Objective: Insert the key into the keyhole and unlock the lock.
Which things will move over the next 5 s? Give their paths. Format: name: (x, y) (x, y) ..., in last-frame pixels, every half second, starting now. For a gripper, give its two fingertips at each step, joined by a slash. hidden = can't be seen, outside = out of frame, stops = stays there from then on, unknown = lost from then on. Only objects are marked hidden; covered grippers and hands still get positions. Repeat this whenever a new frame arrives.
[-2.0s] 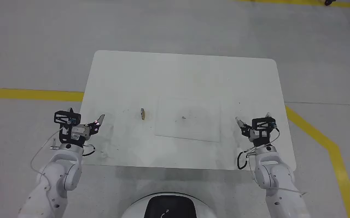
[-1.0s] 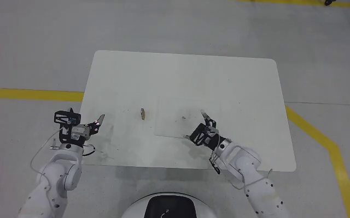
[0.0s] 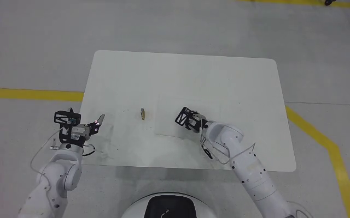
small silver key: hidden (191, 110) (198, 107) (196, 108) (192, 110) (188, 112) (185, 113) (184, 113) (183, 113) (180, 114) (179, 116)
left gripper: (71, 108)/(104, 114) (71, 108)/(104, 114) (79, 106)/(111, 113) (102, 103)/(130, 111) (133, 105)/(153, 112) (163, 106)/(176, 113) (178, 108)/(185, 113) (182, 111)/(185, 113) (181, 112)/(183, 113) (178, 112)/(180, 114) (177, 114)/(178, 116)
right gripper: (182, 117)/(184, 116) (190, 110)/(192, 107) (199, 108)/(200, 105) (196, 109)/(197, 106) (192, 111)/(193, 108) (188, 114)/(189, 110) (185, 115)/(186, 111) (184, 115)/(185, 112) (182, 116)/(184, 112) (180, 117)/(181, 114) (178, 119)/(180, 116)

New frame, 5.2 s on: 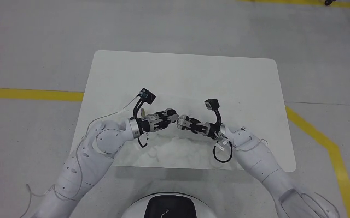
small silver key: (178, 117) (187, 107) (195, 100) (198, 98) (198, 98) (198, 98) (198, 98) (198, 98) (198, 97) (187, 97) (181, 102)
brass padlock: (143, 114) hidden (143, 114) (143, 114) (145, 114) (148, 114) (148, 113) (153, 107) (155, 105) (169, 109) (172, 113)
left gripper: (176, 115)/(178, 117) (155, 96)/(172, 109) (137, 107)/(157, 116) (138, 112)/(148, 116) (144, 112)/(148, 113) (147, 111)/(150, 112) (147, 110)/(150, 111) (150, 103)/(151, 105) (150, 101)/(152, 103) (164, 104)/(166, 107) (168, 106)/(170, 109)
right gripper: (177, 120)/(179, 117) (187, 112)/(189, 108) (194, 105)/(196, 101) (197, 102)/(200, 99) (197, 102)/(200, 99) (197, 102)/(200, 99) (197, 102)/(200, 99) (197, 102)/(200, 99) (197, 101)/(199, 98) (187, 102)/(189, 98) (181, 107)/(183, 103)

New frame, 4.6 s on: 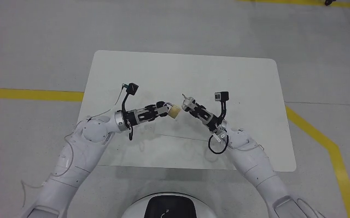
small silver key: (185, 97) (180, 103) (179, 107) (192, 100) (196, 98) (189, 108) (182, 114) stops
brass padlock: (172, 111) (171, 114) (170, 114) (165, 106) (162, 101) (165, 102) (168, 104) (170, 106) stops
left gripper: (167, 105)/(170, 108) (168, 106)/(170, 110) (167, 106)/(170, 110) (163, 99)/(165, 102) (160, 95)/(163, 97) (163, 97)/(165, 99) (166, 100)/(168, 101) (168, 101)/(170, 102) stops
right gripper: (184, 102)/(186, 98) (180, 108)/(182, 104) (179, 112)/(181, 108) (191, 105)/(193, 102) (195, 103)/(197, 100) (188, 112)/(190, 109) (182, 119)/(185, 116) (180, 119)/(182, 116) stops

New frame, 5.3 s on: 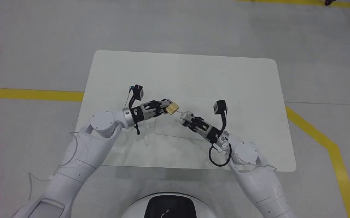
small silver key: (181, 113) (180, 113) (178, 115) (179, 114) (180, 112) (181, 110) stops
brass padlock: (171, 107) (171, 107) (171, 107) (169, 105) (168, 101) (169, 99) (170, 99) (172, 98) (172, 98) (173, 100) (173, 101)
left gripper: (169, 102)/(171, 103) (169, 102)/(171, 104) (170, 102)/(171, 104) (168, 99)/(170, 100) (167, 96)/(168, 97) (167, 94)/(169, 95) (169, 94)/(170, 95) (170, 93)/(171, 94) stops
right gripper: (181, 116)/(183, 113) (180, 117)/(182, 113) (178, 118)/(180, 115) (179, 117)/(180, 114) (180, 115)/(182, 112) (180, 113)/(182, 110) (180, 111)/(182, 108) stops

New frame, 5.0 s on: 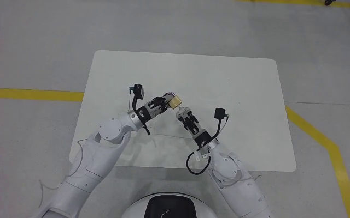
left gripper: (172, 95)/(173, 96) (174, 97)/(176, 98) (171, 96)/(172, 97) (169, 94)/(171, 96) (169, 95)/(170, 96) (166, 93)/(168, 95) (167, 92)/(169, 94) stops
right gripper: (178, 111)/(180, 108) (177, 112)/(180, 108) (179, 111)/(181, 108) (179, 112)/(181, 109) (180, 111)/(183, 108) (184, 113)/(185, 109) (179, 111)/(181, 107) (175, 108)/(178, 105) (175, 108)/(178, 105) (176, 107)/(178, 105) (180, 104)/(188, 99)

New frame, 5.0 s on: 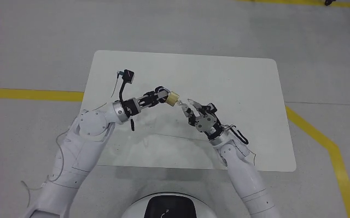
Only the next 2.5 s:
small silver key: (178, 102) (180, 117) (179, 122) stops
brass padlock: (170, 97) (175, 112) (176, 115) (177, 115) stops
left gripper: (165, 90)/(167, 93) (171, 104)/(174, 107) (173, 107)/(175, 110) (152, 102)/(161, 103) (126, 95)/(143, 94) (100, 89)/(124, 84)
right gripper: (180, 104)/(188, 99) (182, 111)/(208, 92) (183, 113)/(212, 90) (202, 102)/(226, 84) (226, 88)/(243, 76) (250, 74)/(260, 68)

